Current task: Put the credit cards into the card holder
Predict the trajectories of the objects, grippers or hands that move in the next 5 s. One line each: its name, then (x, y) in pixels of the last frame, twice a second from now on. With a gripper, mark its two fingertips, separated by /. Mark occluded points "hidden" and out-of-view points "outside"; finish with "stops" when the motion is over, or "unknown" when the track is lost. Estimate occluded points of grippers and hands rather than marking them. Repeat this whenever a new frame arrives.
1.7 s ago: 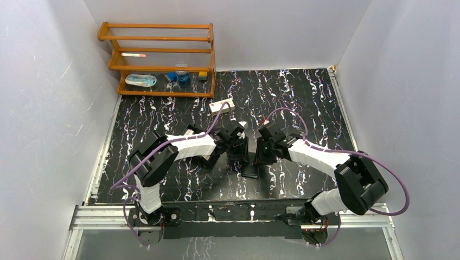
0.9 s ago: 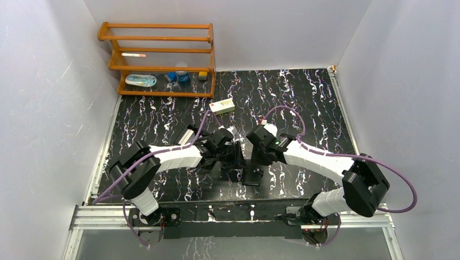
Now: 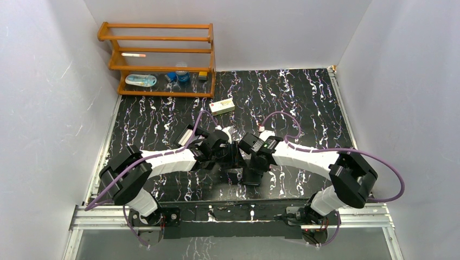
robot's right gripper: (256, 168)/(258, 169) (252, 169)/(257, 169) (253, 162)/(261, 165) (261, 168)/(269, 172) (261, 172)/(265, 174) (261, 172)/(263, 173) stops

